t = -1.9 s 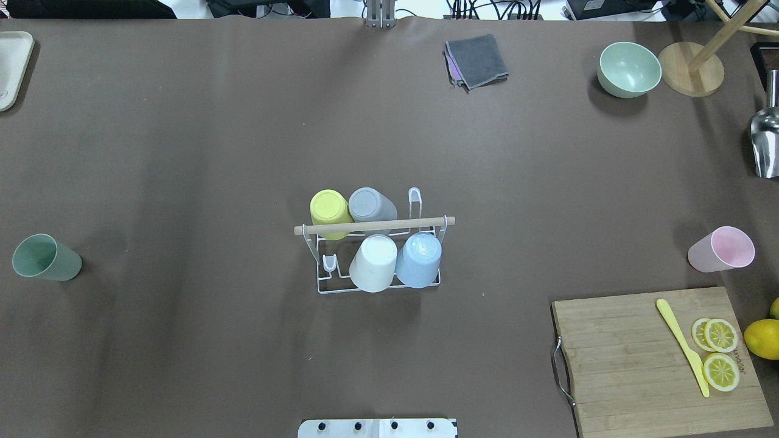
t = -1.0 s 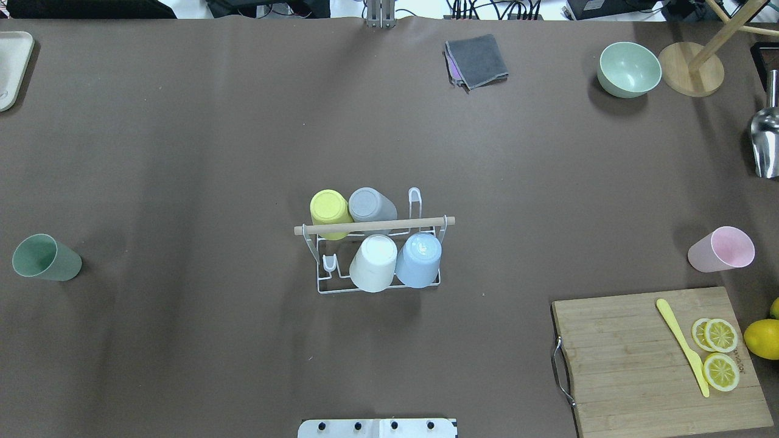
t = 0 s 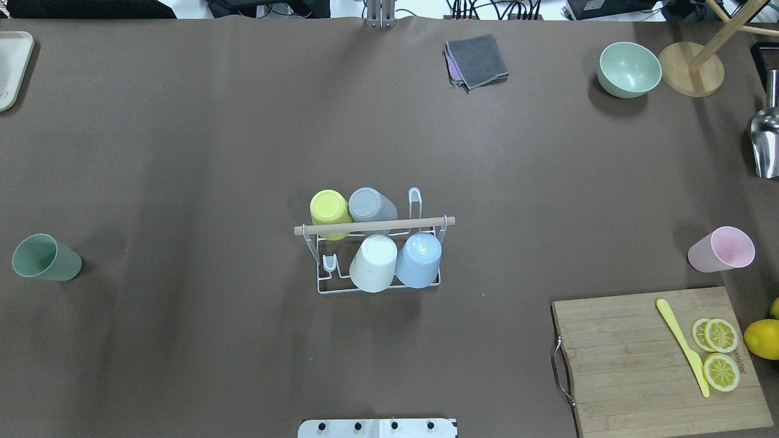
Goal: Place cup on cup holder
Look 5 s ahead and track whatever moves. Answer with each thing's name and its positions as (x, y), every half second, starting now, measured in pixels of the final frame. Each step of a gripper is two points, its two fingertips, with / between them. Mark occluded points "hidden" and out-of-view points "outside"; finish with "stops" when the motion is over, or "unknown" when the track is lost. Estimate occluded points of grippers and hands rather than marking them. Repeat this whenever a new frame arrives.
robot's left gripper: outside outside outside outside outside/(25, 164) outside/(42, 199) (13, 212)/(57, 213) (33, 226)/(76, 226) (43, 239)/(85, 239) (46, 258)/(89, 257) (41, 268)/(84, 267)
robot's right gripper: outside outside (776, 155)/outside (727, 161)/(776, 164) (694, 173)/(742, 174) (692, 194)/(735, 191) (689, 202)/(731, 200) (692, 209)/(732, 207) (691, 219)/(732, 218) (690, 231)/(732, 229) (692, 240)/(733, 238)

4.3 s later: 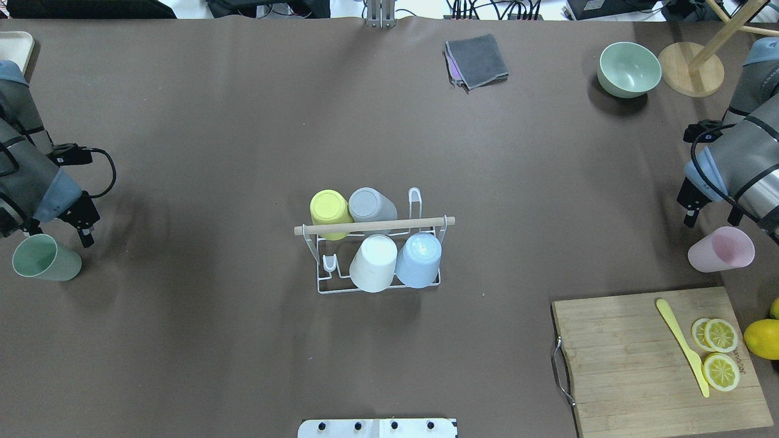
green cup: (47, 258) (47, 259) (44, 263) (41, 267) (37, 270) (33, 271) (21, 263) hidden hidden hidden hidden
pink cup: (722, 249) (722, 249) (723, 249) (724, 249) (724, 251) (723, 253) (718, 248) (714, 222) (711, 195) (697, 182) (683, 173)
robot's left gripper: (46, 249)/(89, 247) (44, 264)/(87, 263) (38, 273)/(80, 272) (36, 278)/(79, 277) (43, 285)/(74, 284) (38, 285)/(70, 283) (29, 278)/(61, 275) (14, 246)/(44, 249) outside/(6, 209) outside (1, 94)/(27, 111)
robot's right gripper: (689, 226)/(730, 224) (692, 235)/(733, 234) (692, 244)/(733, 243) (694, 252)/(732, 250) (694, 255)/(730, 253) (693, 258)/(725, 257) (688, 252)/(717, 251) (689, 222)/(713, 219) (685, 193)/(706, 192) (671, 179)/(687, 180) (661, 175)/(670, 176)

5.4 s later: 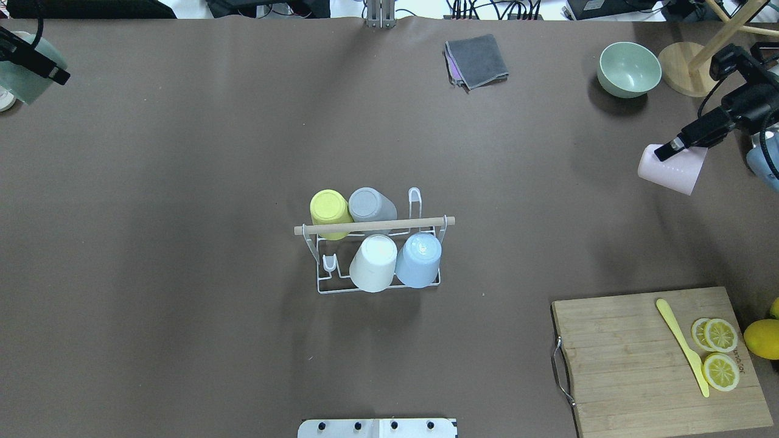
green cup: (29, 69) (94, 74) (115, 105) (94, 128) (84, 132) (79, 138) (77, 141) (74, 145) stops
pink cup: (673, 167) (683, 139) (698, 135) (709, 130) (686, 129) (638, 129) (583, 143) (542, 153) (502, 162) (485, 153) (471, 144)
robot's left gripper: (43, 64)/(69, 80) (117, 63)/(142, 83) (125, 94)/(150, 112) (106, 115)/(131, 132) (94, 119)/(119, 136) (89, 125)/(115, 141) (87, 127)/(113, 144) (84, 131)/(110, 148) stops
robot's right gripper: (654, 155)/(654, 162) (678, 122)/(657, 130) (702, 121)/(670, 120) (722, 124)/(686, 109) (698, 132)/(669, 104) (650, 136)/(621, 104) (591, 152)/(562, 121) (554, 163)/(524, 132) (511, 169)/(482, 140) (498, 166)/(470, 135) (477, 157)/(455, 121)

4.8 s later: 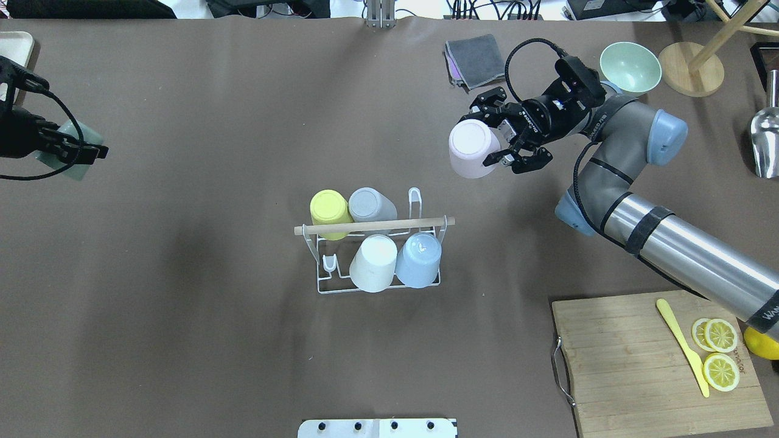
green cup: (71, 150) (73, 147) (73, 148) (73, 148) (74, 149) (81, 151) (96, 144) (140, 112) (187, 97) (239, 121) (291, 145)
pink cup: (475, 148) (462, 143) (439, 158) (423, 176) (416, 188) (414, 204) stops
robot's left gripper: (80, 136)/(107, 152) (83, 134)/(109, 150) (82, 136)/(109, 151) (81, 137)/(109, 152) (83, 137)/(110, 153) (91, 139)/(118, 155) (100, 135)/(126, 151) (154, 91)/(180, 109) (188, 67)/(212, 84) (215, 50)/(238, 69) (292, 107)/(323, 129)
robot's right gripper: (483, 161)/(460, 126) (469, 154)/(448, 118) (444, 172)/(422, 137) (427, 191)/(406, 156) (423, 197)/(401, 163) (430, 201)/(401, 155) (452, 179)/(424, 135) (501, 177)/(469, 140) (566, 159)/(524, 134) (625, 148)/(572, 138) (649, 118)/(606, 136)

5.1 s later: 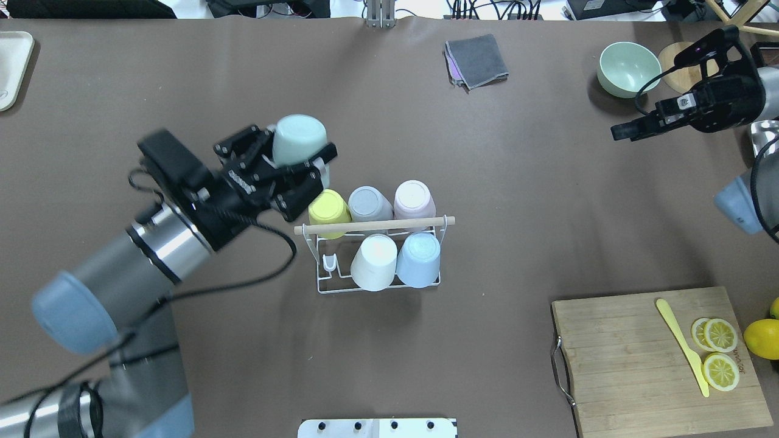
green cup: (299, 148) (311, 213) (315, 246) (317, 251) (319, 254) (322, 253) (326, 250) (329, 252) (330, 255) (332, 259) (332, 262)
robot's left gripper: (301, 123)/(332, 147) (315, 196)/(348, 224) (316, 220)/(348, 248) (317, 225)/(348, 253) (319, 228)/(350, 255) (321, 227)/(352, 255) (326, 224)/(357, 251) (327, 224)/(357, 250) (328, 225)/(358, 251) (320, 225)/(355, 256) (312, 209)/(355, 246)
robot's right gripper: (653, 112)/(612, 133) (661, 111)/(648, 142) (665, 163)/(679, 180) (685, 177)/(717, 186) (719, 165)/(761, 165) (743, 169)/outside (774, 184)/outside outside outside stops

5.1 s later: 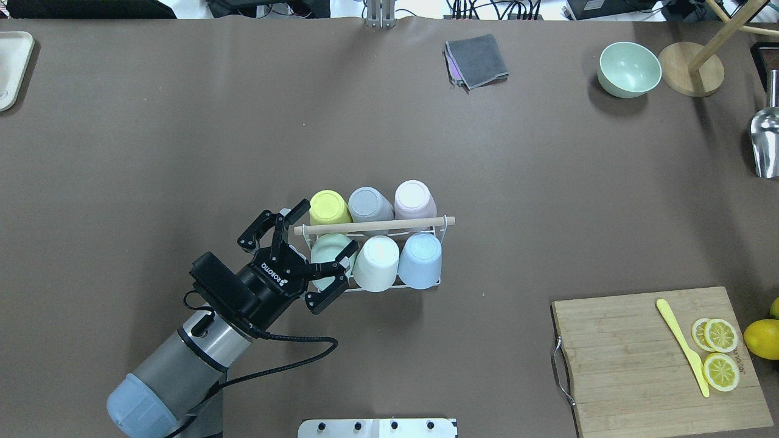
robot's left gripper: (311, 203)/(355, 241) (299, 109)/(347, 151) outside/(228, 6) (122, 20)/(169, 48) (70, 88)/(115, 113) (5, 133)/(53, 149) outside outside outside outside outside

